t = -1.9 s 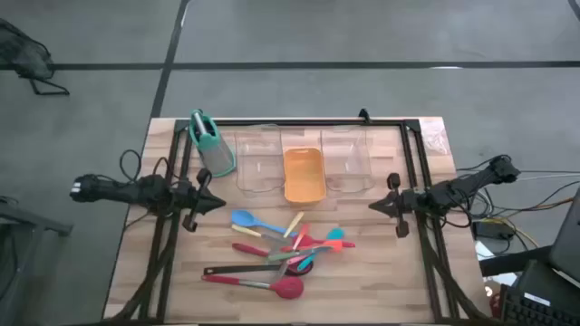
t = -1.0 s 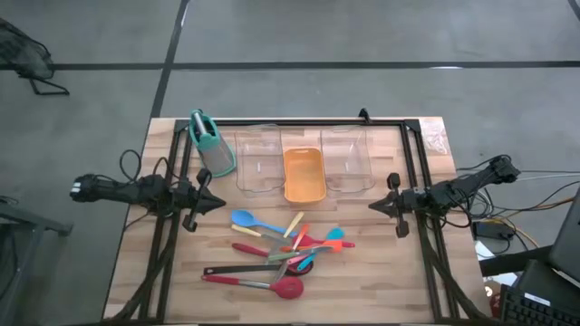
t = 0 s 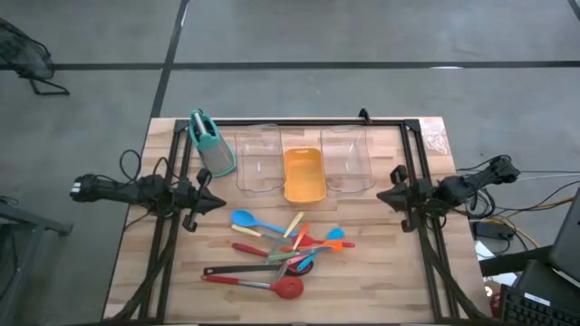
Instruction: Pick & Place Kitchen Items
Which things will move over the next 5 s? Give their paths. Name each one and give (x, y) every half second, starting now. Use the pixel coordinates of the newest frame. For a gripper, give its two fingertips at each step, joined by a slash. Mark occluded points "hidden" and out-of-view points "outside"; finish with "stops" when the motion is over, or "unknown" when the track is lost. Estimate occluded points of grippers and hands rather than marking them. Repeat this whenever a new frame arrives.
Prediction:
robot's right gripper: (376, 195)/(376, 195) (363, 203)/(363, 203) (323, 230)/(323, 230) (290, 246)/(290, 242) (276, 261)/(275, 250) (279, 262)/(278, 250) (281, 260)/(279, 252) stops

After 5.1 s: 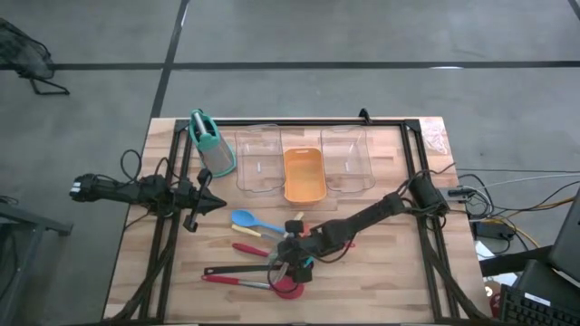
green-handled knife: (298, 253) (298, 244) (298, 218) (301, 185) (304, 172) stops
robot's right gripper: (282, 257)/(282, 254) (278, 252)/(278, 248) (281, 216)/(282, 212) (287, 173)/(290, 170) (290, 155)/(294, 152) (291, 159)/(294, 156) (292, 161)/(294, 159) (288, 172)/(291, 168) (270, 216)/(272, 207) (256, 235)/(258, 224) (253, 243)/(254, 232)

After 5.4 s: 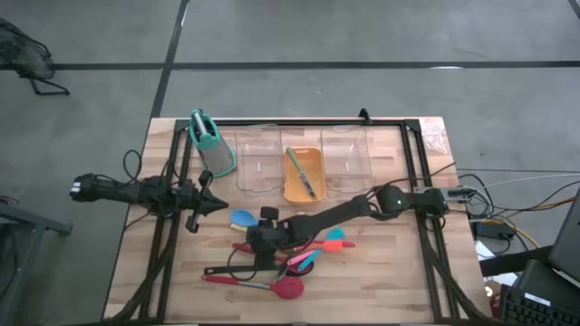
yellow-handled knife: (258, 235) (258, 235) (258, 235) (258, 235) (257, 235) (257, 230) (266, 213) (285, 190) (296, 180) (308, 174) (297, 173)
robot's right gripper: (253, 239)/(254, 231) (252, 235)/(253, 227) (256, 239)/(257, 228) (254, 236)/(255, 231) (255, 235)/(256, 232) (256, 229)/(256, 227) (265, 212)/(265, 210) (286, 187)/(287, 185) (297, 178)/(298, 177) (312, 174)/(313, 172) (299, 173)/(300, 171)

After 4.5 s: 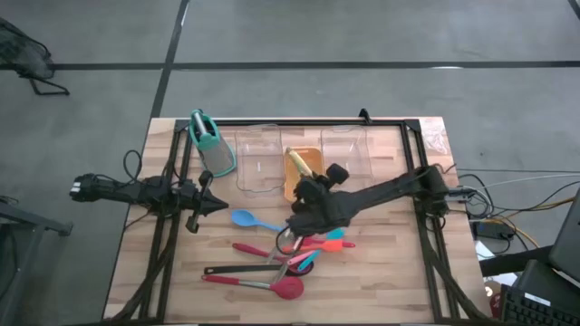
yellow-handled knife: (308, 174) (297, 173) (304, 159) (304, 160) (303, 165) stops
robot's right gripper: (312, 174)/(313, 172) (299, 173)/(300, 171) (304, 160)/(306, 159) (302, 164)/(304, 163) (301, 167)/(304, 165) (294, 178)/(296, 176) (282, 217)/(282, 214) (291, 235)/(289, 223) stops

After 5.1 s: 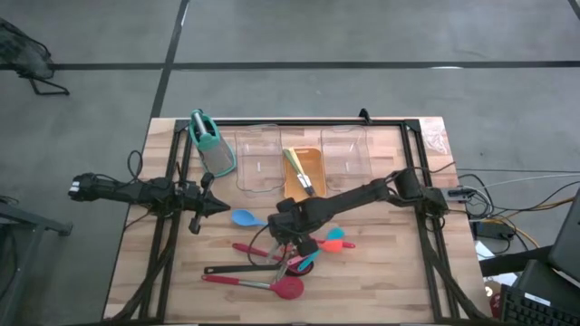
yellow-handled knife: (285, 235) (290, 233) (287, 232) (277, 230) (273, 214) (289, 184) (299, 159) (301, 170) (304, 174) stops
robot's right gripper: (292, 235)/(288, 226) (292, 234)/(290, 232) (289, 233)/(288, 231) (283, 231)/(282, 229) (283, 218)/(283, 216) (298, 187)/(299, 185) (305, 162)/(306, 160) (305, 170)/(307, 168) (301, 177)/(305, 171) (296, 205)/(295, 194) (293, 245)/(290, 237)

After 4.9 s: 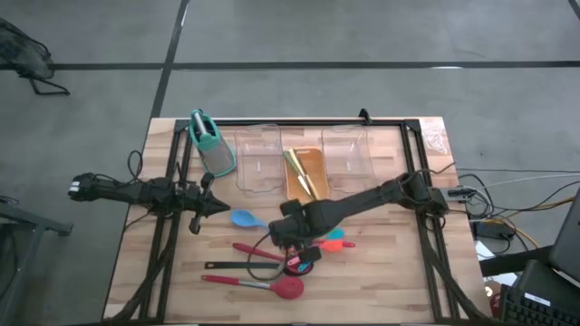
orange-handled knife: (293, 253) (293, 253) (293, 253) (292, 251) (286, 246) (283, 216) (295, 174) (304, 166) (308, 172) stops
robot's right gripper: (295, 240)/(291, 231) (297, 249)/(294, 242) (300, 253)/(295, 244) (297, 250)/(296, 247) (294, 247)/(294, 245) (293, 211)/(293, 210) (306, 169)/(307, 167) (306, 168)/(307, 167) (305, 176)/(308, 173) (299, 201)/(301, 193) (309, 241)/(308, 231)

